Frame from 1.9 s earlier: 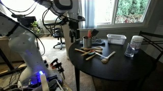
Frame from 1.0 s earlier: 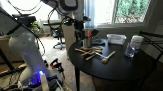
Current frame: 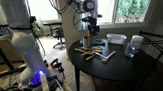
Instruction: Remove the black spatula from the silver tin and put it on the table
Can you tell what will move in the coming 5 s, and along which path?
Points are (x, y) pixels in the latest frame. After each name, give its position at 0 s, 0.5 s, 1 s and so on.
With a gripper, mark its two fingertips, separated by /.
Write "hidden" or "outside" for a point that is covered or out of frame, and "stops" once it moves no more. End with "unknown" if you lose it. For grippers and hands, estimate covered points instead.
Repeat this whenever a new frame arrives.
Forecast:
gripper: (96, 36)/(91, 35) (95, 33)/(90, 33) (94, 33)/(89, 32) (94, 33)/(88, 33) (90, 34)/(87, 34) (91, 33)/(88, 33) (93, 34)/(92, 34) (94, 33)/(93, 33) (94, 30)/(93, 31) (95, 30)/(94, 31) (95, 32)/(95, 33)

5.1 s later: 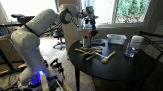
black spatula: (91, 37) (91, 37) (91, 36) (91, 32) (91, 29) (92, 31) (98, 44) (104, 52) stops
gripper: (95, 33)/(95, 33) (95, 33)/(95, 33) (95, 31)/(95, 31) (94, 24)/(94, 24) (95, 21)/(95, 21) (95, 18)/(95, 18) (96, 12)/(96, 13) (97, 11)/(97, 11) stops

